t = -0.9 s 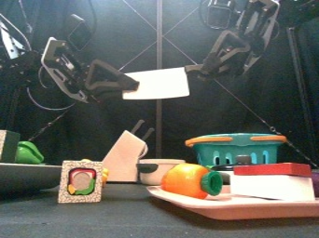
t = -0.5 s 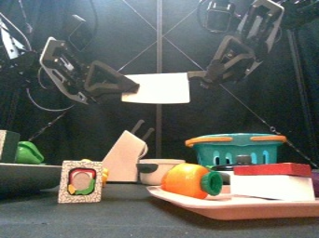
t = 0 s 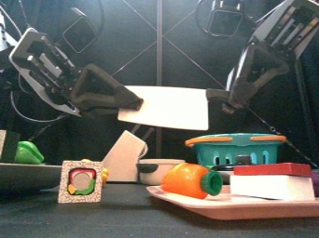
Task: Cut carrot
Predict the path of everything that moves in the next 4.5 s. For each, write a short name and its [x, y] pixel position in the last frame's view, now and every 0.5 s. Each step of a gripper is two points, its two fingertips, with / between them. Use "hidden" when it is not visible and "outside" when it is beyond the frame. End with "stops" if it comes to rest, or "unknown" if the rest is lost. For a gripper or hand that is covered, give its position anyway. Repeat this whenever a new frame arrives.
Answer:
toy cleaver with white blade: [170, 106] [174, 122] [176, 136] [176, 142] [176, 149] [177, 151] [178, 153] [180, 156] [180, 163] [180, 164]
toy carrot half with green stem: [193, 181] [193, 181] [193, 181] [192, 181] [191, 181] [190, 181] [190, 182] [192, 182] [199, 182] [220, 181]
toy sushi block with red centre: [4, 147] [4, 147] [4, 147] [6, 146] [9, 146] [9, 146] [10, 146] [12, 146] [8, 149] [5, 153]
left gripper: [142, 104]/[140, 106] [147, 120]/[144, 121] [150, 134]/[147, 135] [150, 141]/[147, 142] [150, 148]/[147, 149] [151, 150]/[148, 150] [152, 150]/[149, 151] [154, 154]/[151, 154] [155, 164]/[152, 164] [155, 166]/[152, 166]
right gripper: [232, 105]/[226, 109] [239, 120]/[232, 123] [245, 134]/[238, 136] [244, 140]/[237, 142] [243, 147]/[236, 149] [243, 153]/[237, 155] [244, 158]/[238, 160] [246, 160]/[239, 162] [246, 162]/[240, 163] [246, 163]/[240, 164]

